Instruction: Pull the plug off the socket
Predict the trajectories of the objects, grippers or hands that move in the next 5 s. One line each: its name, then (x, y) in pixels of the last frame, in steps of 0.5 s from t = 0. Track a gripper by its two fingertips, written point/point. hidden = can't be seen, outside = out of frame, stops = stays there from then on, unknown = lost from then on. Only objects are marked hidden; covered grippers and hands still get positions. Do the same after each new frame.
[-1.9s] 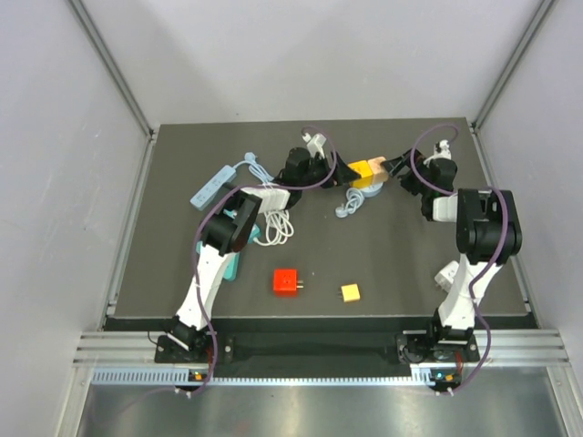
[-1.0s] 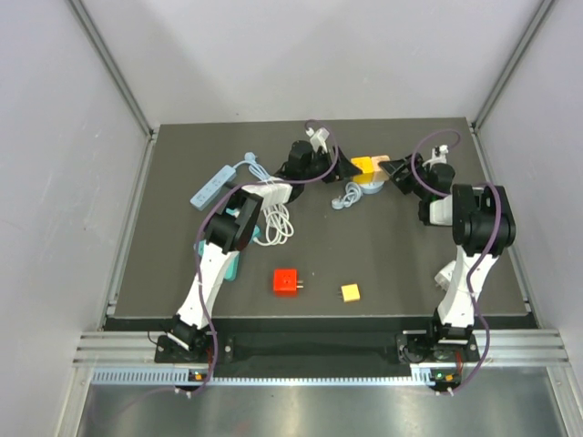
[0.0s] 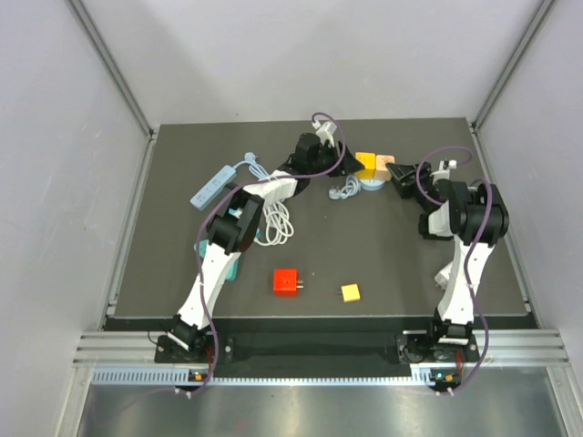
peach cube plug: (384, 168) (384, 166) (383, 165) (380, 164) (371, 169) (369, 169) stops
large yellow cube plug: (365, 166) (365, 164) (364, 163) (362, 161) (352, 167) (350, 168) stops
round light blue socket: (372, 178) (372, 177) (372, 176) (369, 174) (360, 179) (359, 180) stops
robot's left gripper: (354, 169)/(364, 168) (354, 168)/(364, 167) (354, 167)/(365, 167) (351, 164)/(363, 164) (342, 160)/(359, 160) (356, 157)/(357, 157) (355, 167)/(355, 167) stops
robot's right gripper: (387, 165)/(389, 174) (387, 164)/(388, 174) (385, 161)/(390, 170) (383, 162)/(385, 172) (373, 168)/(375, 176) (372, 167)/(376, 174) (372, 168)/(376, 175) (370, 167)/(372, 176) stops

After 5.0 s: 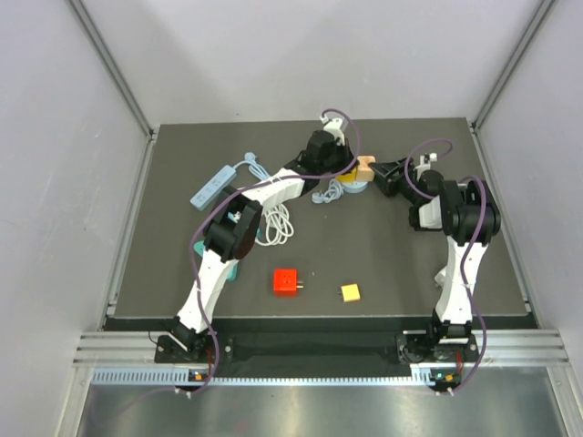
peach cube plug: (365, 168) (365, 169) (361, 178) (347, 193) (349, 198) (349, 198) (349, 198) hidden hidden hidden hidden
large yellow cube plug: (346, 169) (346, 170) (342, 176) (327, 189) (331, 190) (332, 190) (331, 191) (330, 191) (331, 189) (335, 186) (339, 182)
round light blue socket: (354, 181) (354, 182) (350, 188) (338, 203) (338, 205) (338, 206) (338, 206) (338, 206) (339, 204) (340, 201) (343, 199)
robot's left gripper: (357, 165)/(357, 165) (358, 167)/(358, 167) (352, 169)/(353, 169) (336, 167)/(347, 168) (320, 160)/(330, 163) (328, 171)/(329, 171) (335, 184)/(335, 184) (333, 186)/(333, 186) (335, 186)/(335, 186) (339, 181)/(339, 181) (346, 177)/(346, 177)
robot's right gripper: (369, 164)/(370, 174) (368, 166)/(370, 175) (364, 175)/(369, 183) (347, 191)/(356, 201) (346, 182)/(371, 180) (354, 203)/(375, 184) (350, 210)/(366, 187) (345, 209)/(356, 191) (345, 206)/(355, 191) (347, 201)/(359, 189) (350, 197)/(363, 186)

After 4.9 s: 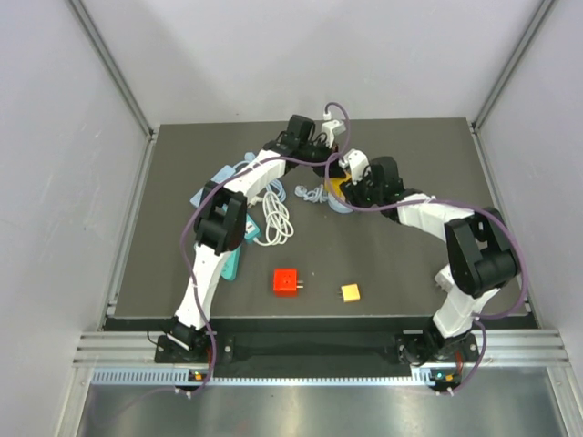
large yellow cube plug: (339, 183) (340, 179) (340, 177) (346, 177) (354, 178) (356, 178) (356, 178) (356, 181) (361, 181) (363, 178) (364, 175)
round light blue socket: (343, 199) (346, 197) (348, 194) (353, 195) (359, 198) (359, 198) (359, 198) (359, 201) (362, 201) (363, 198) (364, 195)
robot's left gripper: (345, 179)/(345, 179) (347, 175)/(347, 175) (348, 172)/(348, 172) (348, 170)/(348, 170) (325, 186)/(331, 186) (337, 209)/(344, 201) (347, 198)/(347, 198) (353, 200)/(353, 200) (353, 198)/(353, 198) (354, 195)/(354, 195) (354, 191)/(354, 191)
robot's right gripper: (349, 199)/(362, 187) (351, 194)/(364, 183) (350, 188)/(364, 178) (353, 187)/(367, 178) (362, 195)/(377, 187) (363, 190)/(379, 186) (359, 191)/(375, 187) (360, 202)/(376, 197) (360, 203)/(377, 198) (359, 199)/(376, 195) (359, 194)/(375, 191)

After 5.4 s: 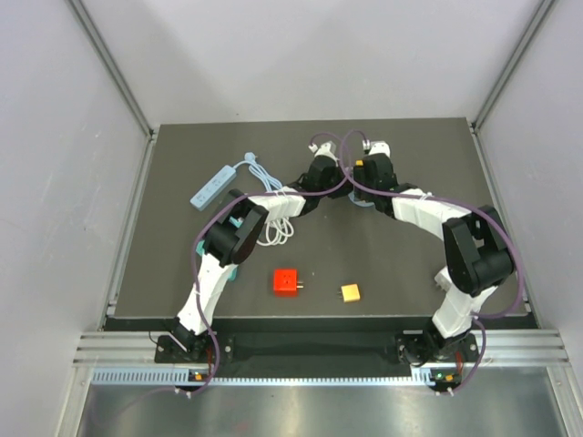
peach cube plug: hidden hidden (369, 183) hidden (378, 186) (356, 246) (329, 275) (317, 278) (322, 268) stops
large yellow cube plug: (365, 172) hidden hidden (368, 180) (369, 186) stops
round light blue socket: (364, 192) (366, 191) (369, 190) (370, 196) (368, 205) (368, 205) (368, 205) (368, 205) hidden hidden (368, 205)
robot's left gripper: (355, 188)/(355, 188) (356, 185)/(356, 185) (359, 189)/(359, 189) (362, 194)/(362, 194) (353, 208)/(356, 209) (316, 182)/(321, 183) (308, 182)/(313, 183) (306, 182)/(311, 182) (307, 182)/(312, 182) (322, 190)/(326, 190) (344, 195)/(346, 195)
robot's right gripper: (359, 190)/(375, 189) (360, 184)/(376, 183) (361, 180)/(378, 180) (357, 162)/(375, 162) (378, 179)/(397, 179) (348, 246)/(363, 243) (313, 281)/(325, 278) (306, 275)/(327, 269) (315, 249)/(340, 240) (349, 216)/(381, 211) (367, 193)/(397, 192)

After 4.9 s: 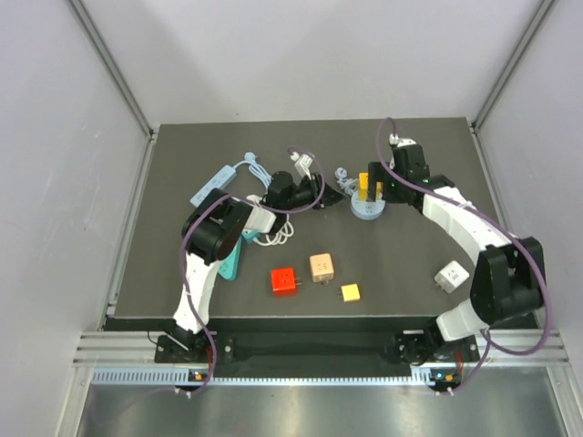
round light blue socket: (368, 205) (368, 205) (368, 205) (368, 205) (368, 205) (369, 205) (371, 204) (373, 203) (375, 199) stops
robot's left gripper: (343, 196)/(346, 196) (357, 200)/(358, 200) (361, 201)/(361, 201) (364, 202)/(364, 202) (365, 202)/(365, 202) (366, 201)/(366, 201) (367, 201)/(367, 201) (368, 201)/(368, 201) (371, 200)/(371, 200) (363, 211)/(363, 211) (338, 200)/(348, 198)
robot's right gripper: (370, 195)/(401, 196) (363, 188)/(389, 188) (360, 183)/(385, 184) (360, 187)/(381, 188) (360, 189)/(378, 190) (362, 189)/(380, 190) (364, 188)/(382, 190) (365, 188)/(383, 190) (368, 187)/(386, 189) (367, 185)/(386, 186) (376, 193)/(394, 195)

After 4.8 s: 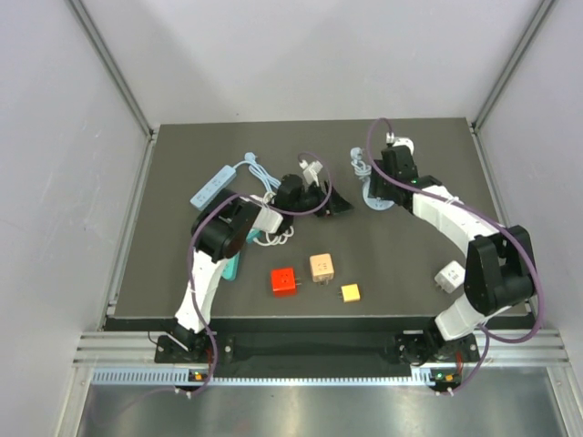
large yellow cube plug: hidden (372, 185) (369, 187) (372, 184) (379, 172) (384, 192) (375, 222) (358, 240) (358, 238) (355, 242) (356, 251)
round light blue socket: (379, 195) (369, 201) (366, 203) (367, 200) (366, 191) (361, 192) stops
robot's left gripper: (344, 207)/(353, 206) (352, 204)/(359, 203) (359, 207)/(362, 207) (358, 206)/(363, 204) (356, 197)/(361, 195) (340, 197)/(353, 197) (312, 182)/(326, 184) stops
robot's right gripper: (375, 190)/(394, 191) (367, 195)/(385, 196) (364, 197)/(381, 198) (365, 195)/(382, 197) (373, 175)/(392, 177) (382, 204)/(401, 204) (370, 239)/(389, 236) (356, 258)/(373, 255) (347, 245)/(366, 243) (344, 250)/(362, 250) (346, 257)/(364, 259)

